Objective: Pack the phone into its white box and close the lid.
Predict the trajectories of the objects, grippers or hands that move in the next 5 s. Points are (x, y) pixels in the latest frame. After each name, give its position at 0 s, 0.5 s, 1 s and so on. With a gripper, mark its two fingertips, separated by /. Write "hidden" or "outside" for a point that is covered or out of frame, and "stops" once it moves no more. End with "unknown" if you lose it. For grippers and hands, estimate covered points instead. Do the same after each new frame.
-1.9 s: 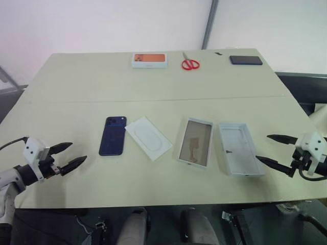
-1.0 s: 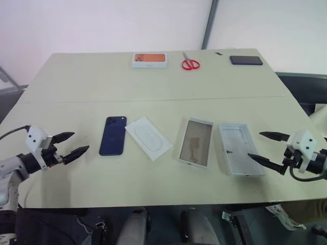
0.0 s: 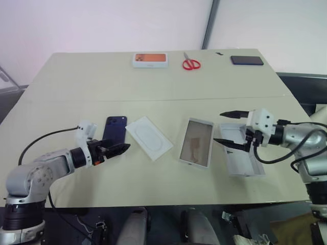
white insert tray: (149, 138) (149, 138) (149, 138) (151, 138) (154, 133) (148, 121) (152, 126) (157, 126) (163, 125) (169, 124) (178, 131)
white box base with brown interior: (196, 143) (196, 143) (196, 143) (196, 143) (196, 143) (196, 143) (196, 143) (193, 141) (185, 141) (179, 141) (179, 141)
left gripper: (113, 141)/(130, 145) (140, 144)/(145, 144) (151, 139)/(149, 141) (150, 144)/(148, 146) (150, 141)/(148, 143) (142, 132)/(140, 133) (144, 135)/(143, 136) (148, 135)/(146, 136) (153, 133)/(151, 134) (159, 131)/(157, 132) (168, 137)/(166, 138)
right gripper: (220, 115)/(213, 139) (212, 117)/(206, 140) (213, 116)/(206, 140) (212, 115)/(206, 139) (212, 114)/(205, 138) (199, 130)/(196, 155) (191, 147)/(189, 163) (187, 155)/(185, 163) (185, 150)/(183, 164) (189, 146)/(189, 166) (205, 133)/(201, 152)

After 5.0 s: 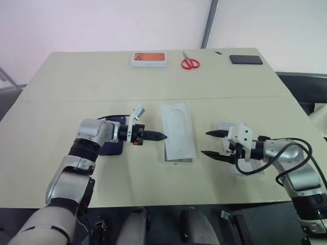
white insert tray: (178, 131) (179, 137) (179, 137) (179, 137) (179, 137) (179, 137) (178, 141) stops
left gripper: (168, 137)/(166, 138) (169, 134)/(167, 135) (147, 120)/(151, 129) (133, 117)/(141, 129) (131, 117)/(140, 130) (130, 117)/(139, 130) (130, 117)/(139, 130) (130, 115)/(139, 128) (130, 114)/(139, 128) (130, 114)/(139, 127) (124, 118)/(131, 129)
right gripper: (205, 133)/(201, 152) (204, 131)/(199, 149) (186, 123)/(184, 130) (176, 126)/(176, 127) (174, 139)/(174, 141) (173, 150)/(173, 151) (173, 152)/(173, 153) (171, 130)/(171, 131) (174, 135)/(174, 136) (175, 138)/(175, 139) (166, 139)/(166, 140)

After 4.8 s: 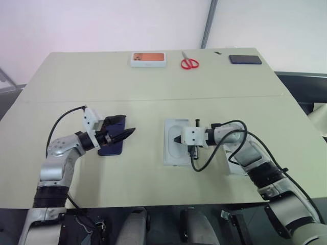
dark blue phone: (113, 136) (113, 136) (113, 136) (114, 136) (118, 136) (119, 135) (119, 134) (120, 133) (121, 129) (123, 126) (127, 123)
left gripper: (126, 116)/(135, 128) (120, 122)/(123, 130) (113, 128)/(111, 133) (110, 132)/(106, 135) (115, 132)/(110, 136) (120, 131)/(115, 135) (120, 134)/(117, 136) (121, 134)/(118, 136) (123, 131)/(120, 133) (125, 127)/(122, 130) (129, 125)/(127, 127)
right gripper: (173, 139)/(173, 140) (154, 138)/(154, 139) (135, 137)/(135, 138) (125, 136)/(125, 137) (128, 136)/(128, 137) (130, 135)/(130, 137) (130, 135)/(130, 137) (134, 135)/(134, 140) (144, 136)/(144, 149) (154, 137)/(154, 158) (166, 146)/(166, 166)

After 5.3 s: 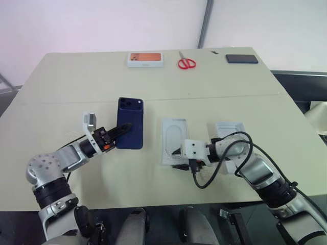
dark blue phone: (130, 123) (133, 122) (138, 123) (143, 125) (157, 136) (163, 139) (165, 139) stops
white insert tray: (175, 141) (170, 141) (162, 140) (165, 140) stops
white box base with brown interior: (175, 142) (170, 142) (162, 141) (165, 141) stops
left gripper: (132, 125)/(130, 127) (136, 124)/(133, 126) (141, 125)/(138, 128) (145, 127)/(143, 129) (159, 137)/(157, 139) (163, 135)/(161, 137) (156, 134)/(153, 138) (139, 133)/(137, 135) (142, 136)/(140, 138) (144, 139)/(144, 140) (147, 142)/(147, 143)
right gripper: (172, 154)/(172, 166) (163, 155)/(164, 167) (155, 153)/(155, 165) (171, 140)/(170, 163) (193, 134)/(190, 155) (192, 133)/(189, 154) (189, 129)/(185, 150) (187, 129)/(183, 143) (185, 133)/(183, 142) (183, 137)/(183, 141) (183, 138)/(183, 140)

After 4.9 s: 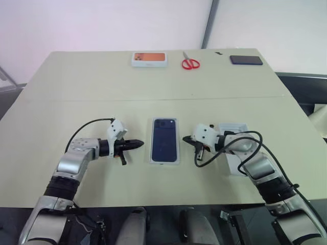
dark blue phone: (165, 140) (172, 142) (188, 148) (197, 149) stops
white insert tray: (165, 140) (172, 142) (189, 148) (198, 149) stops
white box base with brown interior: (165, 141) (172, 143) (189, 149) (198, 150) stops
white box lid with phone picture: (241, 150) (241, 150) (242, 150) (246, 150) (245, 149) (248, 148) (248, 148) (248, 148) (248, 148) (248, 147) (246, 144)
left gripper: (144, 142)/(144, 143) (158, 142)/(158, 143) (174, 146)/(174, 148) (183, 150)/(183, 151) (168, 142)/(168, 143) (144, 129)/(144, 130) (136, 127)/(143, 144) (143, 127)/(147, 148) (145, 132)/(148, 155) stops
right gripper: (182, 138)/(182, 139) (185, 139)/(185, 141) (203, 147)/(203, 149) (211, 146)/(211, 148) (212, 143)/(212, 145) (218, 136)/(217, 139) (239, 127)/(224, 141) (237, 140)/(219, 150) (240, 144)/(221, 152) (234, 148)/(226, 151) (230, 149)/(226, 150)

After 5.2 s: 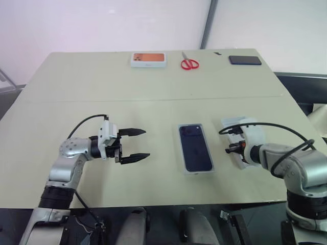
white box lid with phone picture: (244, 142) (204, 120) (174, 120) (165, 135) (171, 143) (183, 144) (194, 148) (194, 148) (195, 147) (198, 146) (198, 146)
left gripper: (146, 132)/(150, 154) (145, 125)/(151, 146) (145, 121)/(153, 140) (150, 128)/(156, 140) (163, 141)/(163, 143) (173, 133)/(173, 134) (178, 134)/(178, 135) (168, 140)/(168, 141) (175, 143)/(175, 144) (179, 140)/(179, 141) (180, 139)/(180, 140)
right gripper: (228, 148)/(225, 150) (194, 124)/(192, 123) (169, 125)/(167, 123) (162, 139)/(160, 138) (169, 142)/(167, 140) (194, 130)/(189, 129) (222, 115)/(209, 123) (214, 131)/(213, 133) (210, 136)/(209, 137) stops

